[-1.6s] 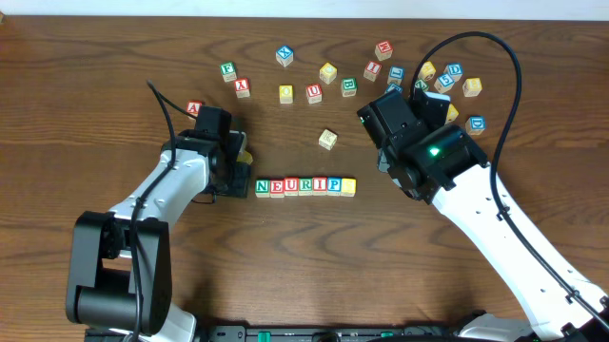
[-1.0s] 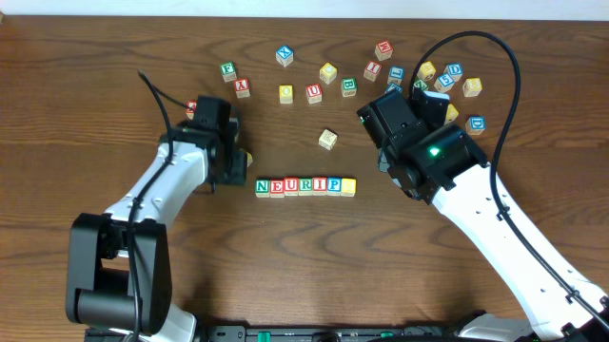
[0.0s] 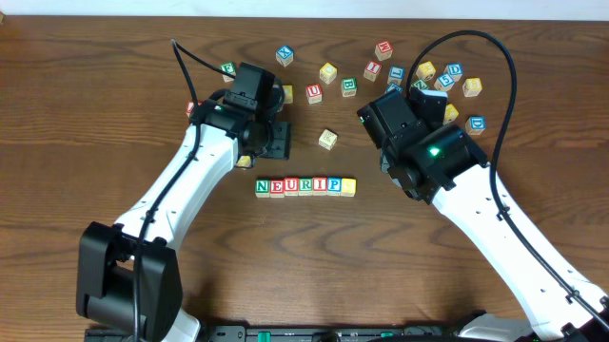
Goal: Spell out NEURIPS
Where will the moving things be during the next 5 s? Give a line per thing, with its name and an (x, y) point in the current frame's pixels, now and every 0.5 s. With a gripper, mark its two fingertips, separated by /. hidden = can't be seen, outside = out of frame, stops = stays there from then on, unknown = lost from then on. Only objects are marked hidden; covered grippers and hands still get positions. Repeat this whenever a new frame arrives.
robot's left gripper: (265, 141)/(289, 144) (290, 158)/(313, 163) (290, 158)/(313, 162) (291, 162)/(314, 166) (293, 165)/(316, 170) (290, 169)/(313, 172) (289, 173)/(312, 175) (294, 176)/(317, 179) (294, 172)/(317, 174) (286, 156)/(309, 159) (263, 136)/(288, 139)
robot's right gripper: (402, 146)/(443, 152) (403, 150)/(443, 155) (400, 154)/(440, 159) (398, 155)/(438, 160) (397, 156)/(437, 161) (397, 156)/(437, 161) (397, 156)/(437, 161) (398, 156)/(437, 161) (398, 156)/(437, 161) (396, 153)/(436, 159) (375, 166)/(406, 170)

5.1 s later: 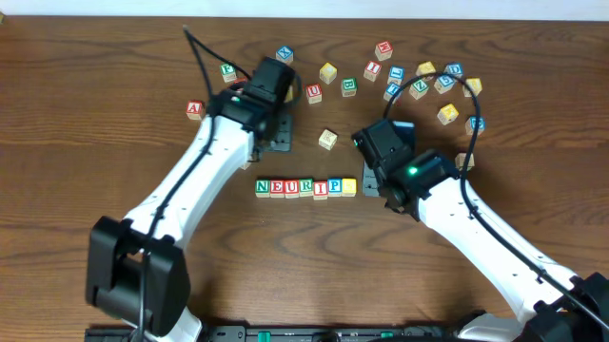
robot's left gripper: (254, 133)/(280, 136) (209, 132)/(236, 133) stops
robot's right gripper: (376, 176)/(398, 178) (365, 190)/(365, 190) (331, 210)/(331, 210) (330, 208)/(330, 208) (326, 203)/(326, 203) (326, 203)/(326, 203) (324, 202)/(324, 202) stops

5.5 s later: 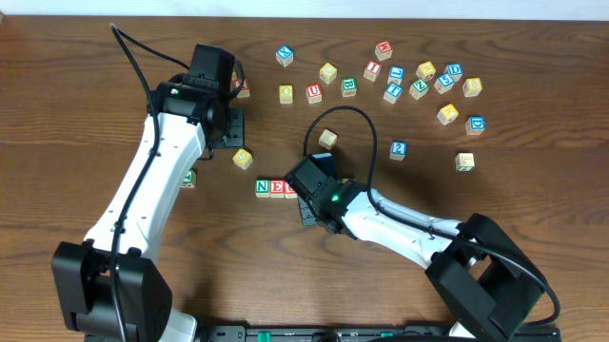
robot's left gripper: (206, 132)/(233, 134) (206, 132)/(233, 134) (206, 132)/(233, 134) (206, 132)/(233, 133) (224, 173)/(238, 174) (235, 182)/(237, 182) (239, 186)/(240, 186) (252, 186)/(254, 186) (252, 185)/(254, 185) (235, 184)/(237, 184) (228, 171)/(232, 170)
robot's right gripper: (320, 203)/(320, 203) (320, 204)/(320, 204) (321, 215)/(321, 215) (342, 195)/(342, 195) (384, 180)/(384, 180) (392, 178)/(392, 178) (393, 179)/(393, 179) (395, 179)/(395, 179) (395, 179)/(395, 179) (397, 178)/(397, 178) (420, 170)/(420, 170)

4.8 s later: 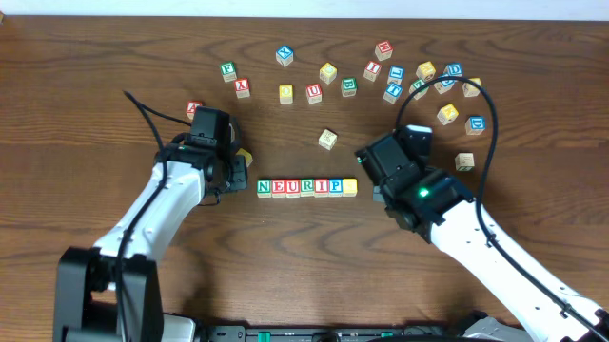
robot's left gripper: (230, 178)/(232, 178) (220, 162)/(230, 161) (217, 159)/(228, 159) (210, 153)/(225, 153) (191, 140)/(239, 142) (191, 140)/(239, 142) (191, 140)/(239, 142) (191, 140)/(239, 142) (191, 142)/(239, 145) (186, 145)/(236, 147) (177, 155)/(228, 157)
robot's right gripper: (407, 174)/(407, 174) (431, 168)/(431, 168) (435, 149)/(435, 149) (461, 142)/(461, 142) (438, 133)/(487, 138) stops

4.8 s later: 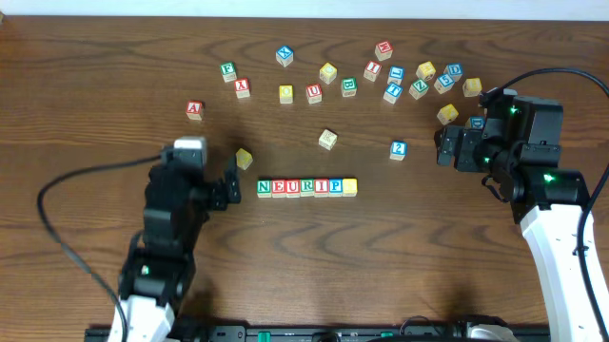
robot's left gripper: (181, 154)/(231, 156) (171, 160)/(224, 164) (158, 170)/(213, 175) (162, 180)/(216, 187) (174, 190)/(224, 198) stops
robot's right gripper: (438, 134)/(486, 138) (438, 134)/(486, 139) (438, 134)/(486, 139) (438, 134)/(486, 139) (438, 134)/(486, 139) (438, 134)/(486, 139) (438, 134)/(486, 139) (438, 134)/(486, 139) (438, 135)/(486, 139) (430, 134)/(489, 123) (419, 187)/(473, 172)

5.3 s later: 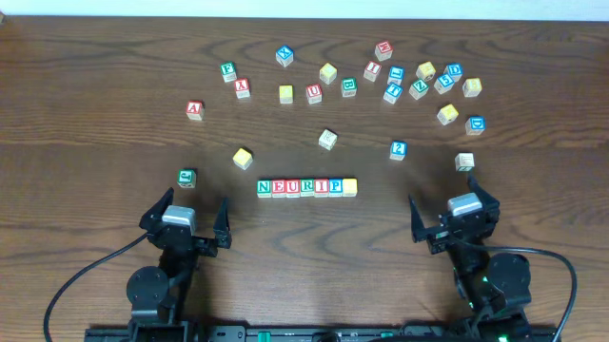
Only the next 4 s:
robot's right gripper: (411, 198)/(462, 180) (407, 208)/(457, 190) (418, 203)/(469, 190) (419, 202)/(470, 190) (434, 197)/(486, 192) stops

